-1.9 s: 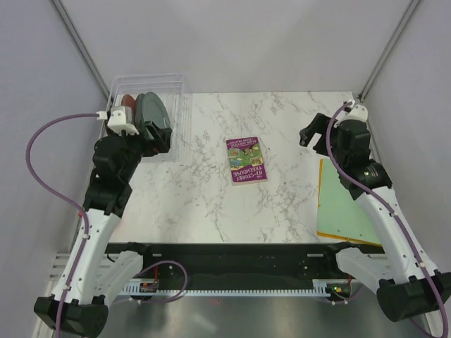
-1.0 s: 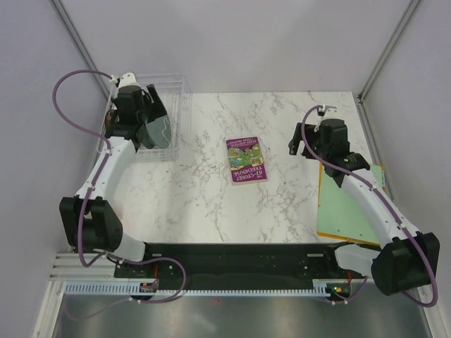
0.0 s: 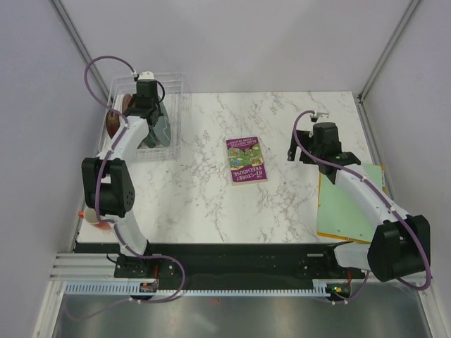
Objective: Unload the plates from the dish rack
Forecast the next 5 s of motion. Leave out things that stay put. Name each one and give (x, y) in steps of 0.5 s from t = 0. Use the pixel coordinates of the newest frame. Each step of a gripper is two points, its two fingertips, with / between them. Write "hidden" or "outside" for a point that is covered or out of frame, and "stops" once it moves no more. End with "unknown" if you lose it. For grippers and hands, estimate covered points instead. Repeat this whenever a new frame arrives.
grey-green plate: (157, 120) (158, 109) (180, 101) (208, 119) (218, 121) (234, 114) (278, 106) (278, 106) (278, 112) stops
robot's left gripper: (149, 112)/(150, 112) (148, 99)/(149, 99) (159, 91)/(160, 91) (199, 120)/(199, 120) (204, 117)/(204, 117) (200, 121)/(210, 115) (164, 108)/(186, 103) (144, 109)/(168, 104) (139, 109)/(164, 105) (131, 118)/(153, 112) (138, 116)/(139, 116)
robot's right gripper: (289, 152)/(312, 154) (287, 153)/(310, 155) (264, 141)/(284, 142) (235, 131)/(250, 130) (234, 128)/(248, 128) (244, 119)/(244, 119) (299, 105)/(299, 105) (292, 107)/(293, 108) (295, 116)/(304, 123) (303, 119)/(315, 127) (308, 120)/(322, 127)

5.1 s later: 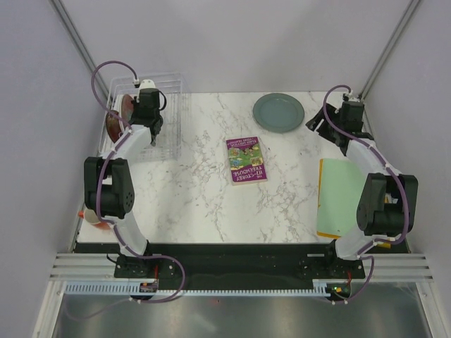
dark blue glossy plate: (147, 120) (151, 116) (167, 108) (204, 125) (216, 128) (239, 119) (276, 105) (275, 106) (277, 108) (279, 111) (280, 113)
robot's left gripper: (138, 116)/(139, 116) (139, 107)/(140, 107) (147, 91)/(149, 91) (193, 133)/(194, 133) (199, 128)/(200, 128) (184, 123)/(199, 118) (133, 107)/(159, 103) (127, 108)/(153, 105) (127, 108)/(153, 105) (126, 109)/(153, 106) (117, 114)/(142, 111)
robot's right gripper: (307, 124)/(320, 131) (299, 126)/(313, 132) (267, 121)/(282, 124) (237, 124)/(249, 125) (232, 128)/(232, 128) (252, 117)/(252, 117) (293, 110)/(293, 110) (288, 108)/(288, 108) (292, 110)/(295, 113) (289, 112)/(301, 120) (300, 117)/(318, 124)

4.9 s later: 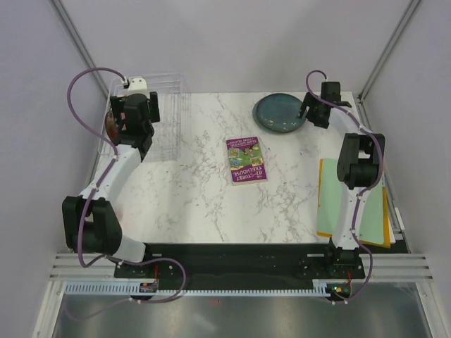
red plate with teal flower: (129, 120) hidden hidden hidden hidden (171, 94) (202, 124) (214, 126) (235, 122) (287, 108) (283, 107)
robot's left gripper: (121, 111)/(146, 108) (113, 116)/(137, 112) (118, 119)/(123, 118) (123, 116)/(123, 116) (123, 108)/(124, 108) (141, 89)/(142, 89) (189, 127)/(189, 127) (197, 124)/(198, 123) (195, 130)/(204, 125) (146, 113)/(166, 109) (127, 116)/(151, 112)
robot's right gripper: (298, 117)/(314, 124) (301, 118)/(320, 124) (299, 124)/(315, 129) (296, 129)/(311, 133) (294, 129)/(310, 133) (277, 124)/(294, 126) (243, 125)/(257, 126) (233, 126)/(241, 127) (240, 127)/(240, 127) (306, 110)/(306, 110) (297, 111)/(297, 111)

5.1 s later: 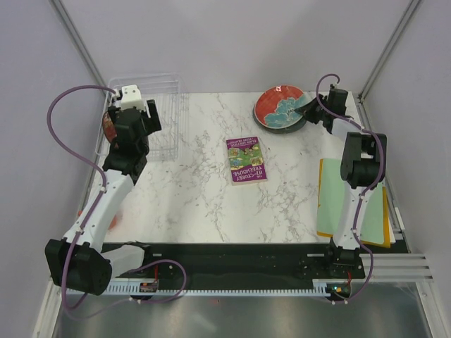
small dark red floral plate: (115, 130) (115, 130) (115, 130) hidden (115, 130) (115, 130) (116, 130) (118, 127) (117, 107) (139, 98) (204, 121)
robot's left gripper: (127, 117)/(150, 112) (127, 117)/(151, 113) (122, 115)/(148, 112) (90, 117)/(114, 111) (90, 124)/(112, 117) (96, 129)/(114, 122) (106, 132)/(111, 130) (110, 131)/(110, 130) (109, 115)/(109, 115) (127, 102)/(127, 102) (192, 126)/(192, 126)
robot's right gripper: (297, 111)/(297, 112) (293, 111)/(302, 118) (301, 105)/(316, 112) (301, 111)/(319, 117) (296, 123)/(314, 128) (294, 123)/(311, 127) (292, 125)/(308, 129) (291, 126)/(306, 131) (290, 126)/(306, 131) (271, 122)/(286, 124) (245, 122)/(257, 122)

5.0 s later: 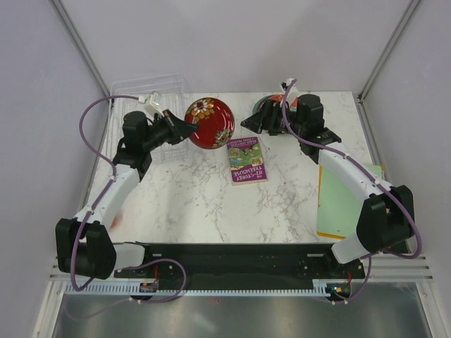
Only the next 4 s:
small dark red floral plate: (209, 123) (226, 125) (241, 120) (278, 103) (280, 106) (283, 109) stops
robot's left gripper: (197, 126)/(197, 126) (214, 129)/(214, 129) (200, 134)/(210, 131) (175, 141)/(192, 139) (172, 146)/(192, 144) (172, 147)/(192, 145) (170, 148)/(192, 147) (162, 146)/(185, 146) (152, 145)/(176, 144)
robot's right gripper: (242, 123)/(255, 124) (237, 128)/(240, 128) (256, 121)/(256, 121) (288, 108)/(288, 108) (292, 110)/(292, 110) (292, 113)/(293, 114) (286, 112)/(299, 121) (291, 112)/(313, 114) (302, 151)/(327, 152)

